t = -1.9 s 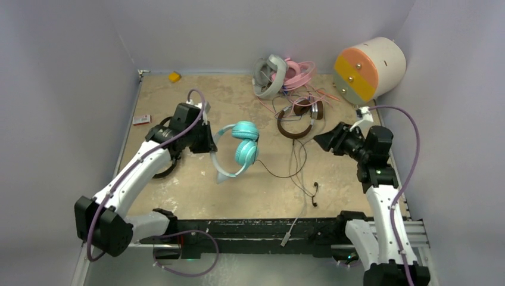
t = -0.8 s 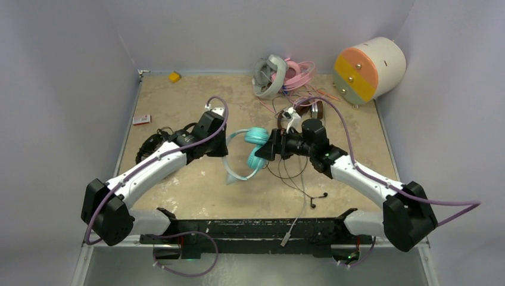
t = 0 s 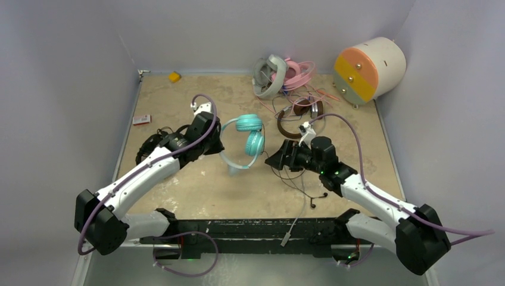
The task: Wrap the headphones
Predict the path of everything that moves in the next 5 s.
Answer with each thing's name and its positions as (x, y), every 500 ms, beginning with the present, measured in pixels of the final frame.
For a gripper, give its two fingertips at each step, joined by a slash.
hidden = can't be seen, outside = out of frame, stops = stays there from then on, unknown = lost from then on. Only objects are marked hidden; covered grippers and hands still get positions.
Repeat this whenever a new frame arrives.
teal cat-ear headphones: (243, 141) (241, 142) (240, 145) (243, 149) (247, 153) (250, 157) (252, 157) (255, 157) (246, 149) (232, 132) (237, 133)
robot's left gripper: (219, 145)/(221, 145) (219, 147)/(221, 147) (218, 149)/(220, 149) (214, 150)/(216, 149) (224, 157)/(226, 157) (229, 156)/(233, 155) (224, 171)/(236, 168) (234, 168)/(236, 167) (220, 155)/(222, 155) (205, 136)/(206, 136) (210, 136)/(212, 136)
robot's right gripper: (266, 161)/(280, 161) (249, 147)/(271, 144) (246, 143)/(269, 140) (260, 145)/(275, 149) (261, 153)/(284, 155) (264, 157)/(286, 153) (266, 158)/(287, 153) (268, 159)/(289, 154) (278, 157)/(299, 149) (274, 169)/(292, 156) (260, 170)/(274, 154)

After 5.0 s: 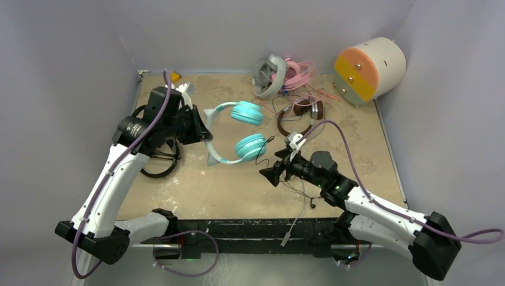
teal cat-ear headphones: (238, 133) (240, 129) (227, 131) (237, 143) (244, 146) (244, 139) (241, 131) (241, 127) (240, 128) (238, 129) (236, 130)
thin black audio cable: (286, 176) (286, 177) (285, 162) (289, 166) (289, 167) (287, 165) (286, 162) (284, 161) (286, 162) (285, 166) (285, 169)
robot's left gripper: (210, 136)/(212, 136) (212, 132)/(213, 132) (200, 135)/(202, 134) (213, 139)/(214, 139) (221, 135)/(223, 135) (223, 128)/(224, 129) (212, 115)/(213, 116) (213, 115)/(215, 116) (213, 116)/(215, 117) (212, 117)/(213, 117) (212, 120)/(214, 121)
robot's right gripper: (260, 170)/(274, 154) (258, 165)/(258, 165) (274, 146)/(274, 146) (284, 142)/(284, 142) (275, 142)/(275, 142) (267, 144)/(267, 144) (267, 146)/(267, 146) (269, 138)/(269, 138) (271, 127)/(271, 127) (262, 135)/(262, 135) (261, 140)/(261, 140)

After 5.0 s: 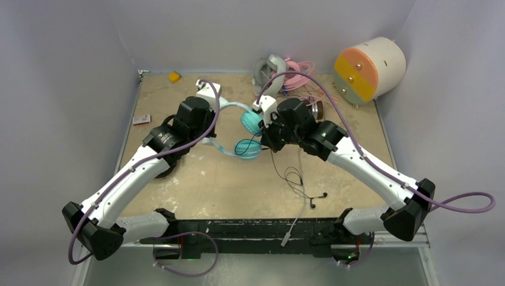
teal cat-ear headphones: (236, 130) (241, 137) (247, 151) (254, 162) (263, 164) (268, 150) (265, 118) (244, 94) (228, 101) (226, 120) (230, 131)
thin black audio cable: (285, 169) (284, 164) (283, 166) (286, 169) (291, 172) (293, 168) (278, 166) (260, 163) (256, 163) (262, 169) (271, 177)
robot's left gripper: (212, 120)/(214, 121) (216, 127)/(218, 128) (225, 137)/(227, 138) (231, 148)/(233, 149) (241, 157)/(242, 158) (246, 145)/(247, 145) (245, 117)/(246, 117) (216, 94)/(217, 93) (196, 99)/(198, 99) (202, 115)/(204, 115) (206, 125)/(208, 126)
robot's right gripper: (262, 140)/(262, 140) (270, 132)/(270, 132) (267, 128)/(267, 128) (272, 132)/(272, 131) (262, 142)/(267, 137) (257, 148)/(263, 141) (252, 156)/(252, 156) (241, 180)/(241, 180) (232, 169)/(233, 168) (233, 156)/(233, 156) (250, 139)/(252, 136)

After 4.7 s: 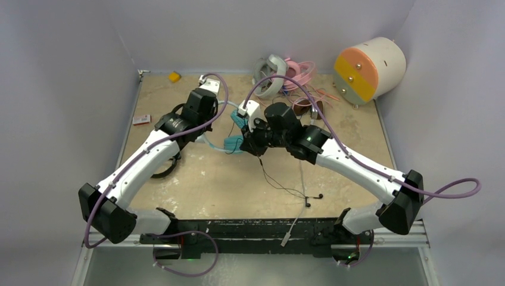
teal cat-ear headphones: (226, 127) (233, 134) (239, 139) (230, 118) (226, 101) (226, 102) (231, 115) (239, 136) (245, 138) (248, 129) (248, 130)
thin black audio cable: (267, 173) (275, 180) (283, 186) (283, 176) (283, 168) (282, 172) (282, 176) (283, 179) (275, 176) (269, 176) (267, 178)
robot's left gripper: (202, 118)/(204, 119) (211, 131)/(212, 132) (218, 135)/(220, 135) (208, 122)/(209, 122) (203, 109)/(204, 108) (203, 108)/(204, 107) (204, 123)/(205, 122) (217, 131)/(219, 131) (224, 129)/(226, 129) (226, 120)/(228, 121) (226, 120)/(227, 120)
robot's right gripper: (240, 147)/(241, 146) (253, 133)/(255, 131) (267, 137)/(273, 132) (276, 157)/(294, 144) (268, 165)/(284, 148) (265, 153)/(270, 148) (284, 121)/(284, 121) (254, 139)/(254, 139) (242, 154)/(242, 154) (235, 163)/(235, 163) (229, 164)/(229, 164)

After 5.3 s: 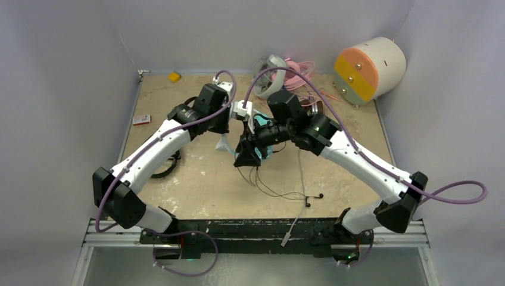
teal cat-ear headphones: (247, 134) (244, 133) (245, 135) (245, 137) (248, 142) (243, 131) (239, 122) (238, 119) (237, 116) (237, 123) (226, 115)
thin black audio cable: (267, 179) (264, 187) (264, 186) (265, 186) (265, 187) (264, 180) (262, 175) (262, 172) (260, 170) (260, 171) (274, 168)
robot's left gripper: (226, 127)/(228, 127) (224, 126)/(226, 127) (223, 128)/(225, 128) (225, 132)/(227, 132) (227, 137)/(229, 137) (221, 135)/(222, 134) (213, 128)/(214, 128) (213, 128)/(214, 127) (211, 126)/(213, 125) (212, 127)/(213, 127) (213, 122)/(215, 122)
robot's right gripper: (234, 163)/(236, 151) (252, 154)/(259, 143) (252, 139)/(252, 139) (265, 131)/(265, 131) (262, 140)/(267, 135) (265, 158)/(278, 143) (245, 184)/(257, 168) (238, 177)/(250, 168) (241, 170)/(241, 170) (225, 159)/(225, 159) (242, 144)/(242, 144)

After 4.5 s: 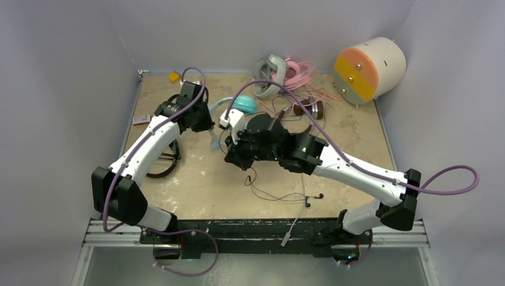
teal cat-ear headphones: (237, 123) (226, 115) (215, 106) (216, 108) (218, 112) (220, 114) (220, 113) (225, 118) (243, 133) (244, 132) (247, 137)
thin black audio cable: (260, 171) (274, 168) (289, 165) (289, 165) (290, 164) (290, 165) (289, 165) (287, 164) (284, 170) stops
robot's left gripper: (211, 127)/(212, 127) (213, 121)/(214, 121) (187, 110)/(188, 110) (182, 110)/(184, 109) (188, 113)/(190, 113) (191, 114)/(193, 114) (191, 112)/(193, 112) (197, 115)/(199, 115) (223, 123)/(225, 124) (224, 124)/(226, 124) (229, 127)/(231, 128)
robot's right gripper: (225, 158)/(225, 158) (245, 144)/(245, 144) (298, 141)/(298, 141) (291, 133)/(312, 132) (280, 131)/(300, 127) (276, 135)/(292, 120) (273, 142)/(285, 128) (283, 119)/(283, 119) (266, 125)/(266, 125) (272, 120)/(272, 120) (267, 116)/(269, 114)

